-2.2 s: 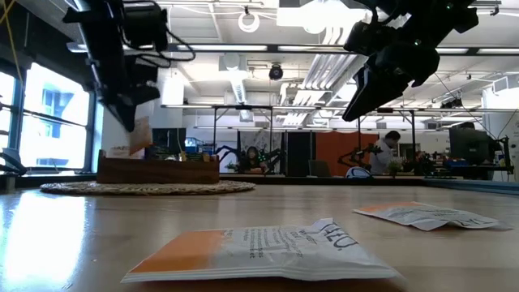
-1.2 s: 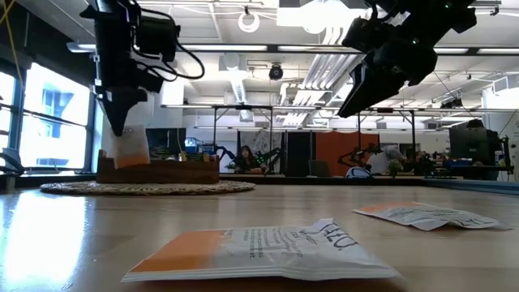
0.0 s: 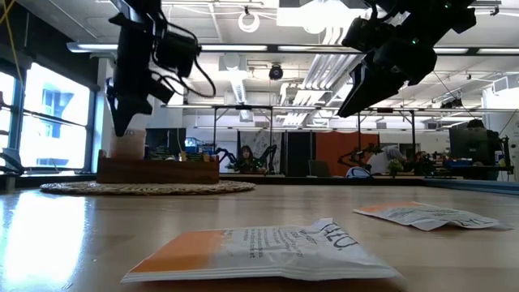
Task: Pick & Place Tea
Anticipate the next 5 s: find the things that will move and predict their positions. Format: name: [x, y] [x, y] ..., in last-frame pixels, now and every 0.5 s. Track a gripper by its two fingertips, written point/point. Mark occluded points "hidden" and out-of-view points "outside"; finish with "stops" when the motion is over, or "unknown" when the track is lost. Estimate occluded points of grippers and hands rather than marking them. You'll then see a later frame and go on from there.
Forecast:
orange and white tea packet: [127, 148] [124, 158] [124, 161] stops
orange and white tea packet: [261, 252] [261, 252] [261, 252] [261, 252] [261, 252] [260, 253] [258, 244] [255, 206] [249, 202] [256, 208] [262, 215]
robot's left gripper: [121, 135]/[121, 135] [110, 130]/[110, 136] [120, 117]/[122, 124] [144, 69]/[151, 70] [183, 69]/[188, 65] [196, 78]/[203, 75] [212, 65]/[220, 58] [234, 61]/[242, 49] [236, 158]/[248, 154] [226, 204]/[242, 197] [252, 148]/[270, 134]
robot's right gripper: [344, 115]/[341, 115] [344, 115]/[341, 115] [344, 115]/[341, 115] [369, 114]/[360, 117] [345, 100]/[322, 107] [345, 105]/[300, 119] [334, 244]/[300, 236] [281, 172]/[265, 161] [317, 115]/[300, 114] [298, 184]/[291, 180] [302, 181]/[294, 179]

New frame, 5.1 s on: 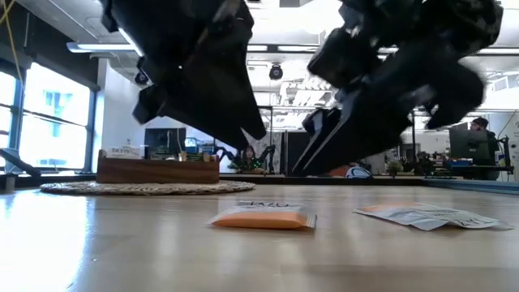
orange and white tea packet: [264, 216] [264, 216] [264, 216] [265, 214] [265, 213] [265, 213] [233, 192] [181, 157] [139, 118] [126, 139] [125, 155]
robot's left gripper: [248, 146]/[264, 136] [256, 175]/[263, 169] [265, 192]/[268, 190] [264, 211]/[265, 209] [274, 184]/[277, 179] [251, 215]/[253, 208] [248, 215]/[248, 214] [179, 142]/[179, 142] [125, 107]/[125, 107] [130, 131]/[130, 131] [116, 137]/[116, 138]
robot's right gripper: [312, 168]/[301, 171] [409, 141]/[375, 148] [365, 139]/[336, 146] [320, 227]/[317, 226] [333, 251]/[333, 251] [332, 252]/[331, 252] [335, 251]/[334, 250] [378, 161]/[378, 161] [417, 127]/[416, 127] [425, 153]/[423, 153] [421, 151]/[419, 151]

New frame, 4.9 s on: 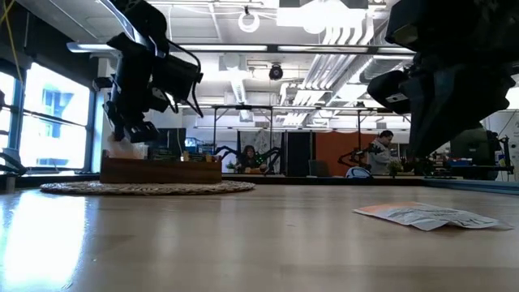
orange and white tea packet: [427, 215] [427, 215] [427, 215] [427, 215] [431, 215] [438, 214] [455, 213] [487, 213] [513, 213] stops
orange and white tea packet: [435, 218] [435, 218] [435, 218] [435, 218] [432, 217] [426, 216] [422, 214] [417, 212] [412, 210] [405, 210] [402, 208]
robot's left gripper: [120, 139]/[121, 139] [121, 135]/[125, 143] [185, 141]/[191, 142] [253, 101]/[256, 99] [355, 150]/[360, 147] [394, 200]/[401, 198] [389, 220]/[399, 216] [364, 213]/[374, 209] [364, 214]/[374, 210] [374, 224]/[387, 218] [355, 178]/[356, 178]
robot's right gripper: [420, 152]/[419, 152] [420, 151]/[419, 151] [400, 133]/[398, 133] outside/[482, 148] outside/[484, 211] outside outside/[511, 199] [462, 137]/[459, 137] [434, 218]/[433, 217] [414, 197]/[413, 197] [425, 169]/[424, 169]

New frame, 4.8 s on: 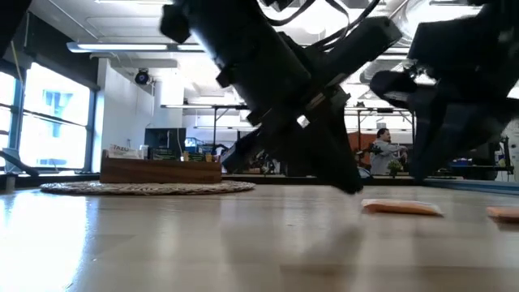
orange and white tea packet: [402, 208] [402, 208] [401, 206] [399, 205] [398, 204] [395, 204] [389, 200] [383, 191] [315, 137] [205, 86] [136, 103]
robot's left gripper: [357, 193]/[361, 191] [348, 182]/[355, 178] [357, 191]/[371, 183] [365, 195]/[382, 177] [359, 187]/[378, 172] [351, 201]/[374, 186] [367, 193]/[382, 177] [368, 190]/[369, 189] [332, 137]/[333, 137] [196, 40]/[196, 40] [117, 109]/[117, 109]
robot's right gripper: [418, 177]/[417, 176] [439, 201]/[439, 201] [445, 225]/[445, 224] [443, 226]/[443, 226] [447, 229]/[446, 229] [439, 228]/[439, 228] [423, 221]/[423, 221] [427, 221]/[426, 221] [443, 114]/[442, 114] [455, 44]/[454, 44] [443, 47]/[441, 47]

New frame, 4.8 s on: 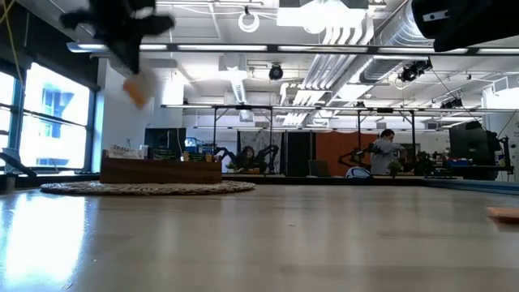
orange and white tea packet: [513, 213] [513, 213] [513, 213] [513, 213] [513, 213] [513, 213] [498, 213] [483, 213] [387, 206] [360, 203] [358, 201]
orange and white tea packet: [141, 86] [129, 128] [124, 151] [125, 159] [126, 164] stops
robot's left gripper: [141, 69]/[141, 69] [122, 121]/[122, 121] [110, 149]/[110, 149] [125, 135]/[130, 135] [135, 126]/[144, 124] [195, 55]/[195, 42] [287, 55]/[292, 39] [336, 41]/[346, 25] [329, 86]/[341, 73] [338, 176]/[353, 166] [326, 198]/[340, 192]
robot's right gripper: [442, 48]/[440, 48] [441, 48]/[440, 48] [426, 48]/[425, 48] [410, 50]/[409, 50] [412, 45]/[410, 45] [397, 42]/[396, 42] [477, 73]/[463, 77] outside [394, 180]/[389, 178] [451, 161]/[449, 160] [389, 216]/[389, 216]

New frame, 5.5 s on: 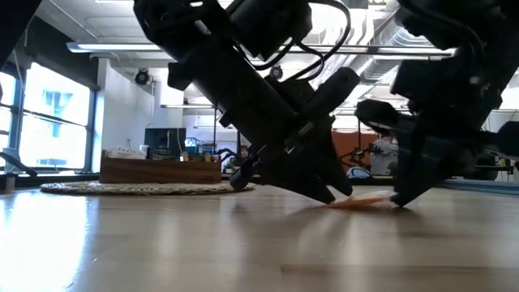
orange and white tea packet: [362, 200] [383, 205] [380, 204] [375, 202] [352, 195] [298, 173] [244, 152] [183, 151] [121, 154] [129, 159] [130, 162]
robot's left gripper: [333, 210]/[350, 201] [367, 200]/[388, 182] [351, 167]/[367, 158] [341, 193]/[357, 187] [343, 203]/[359, 197] [341, 202]/[343, 201] [266, 153]/[266, 153] [168, 84]/[168, 84] [124, 135]/[124, 135] [132, 144]/[132, 144] [127, 153]/[132, 156]
robot's right gripper: [404, 210]/[403, 210] [427, 187]/[426, 187] [419, 175]/[419, 174] [424, 218]/[423, 218] [430, 223]/[429, 223] [429, 223]/[429, 223] [432, 208]/[431, 208] [436, 212]/[435, 211] [432, 210]/[431, 209] [429, 208]/[428, 208] [428, 207]/[428, 207]

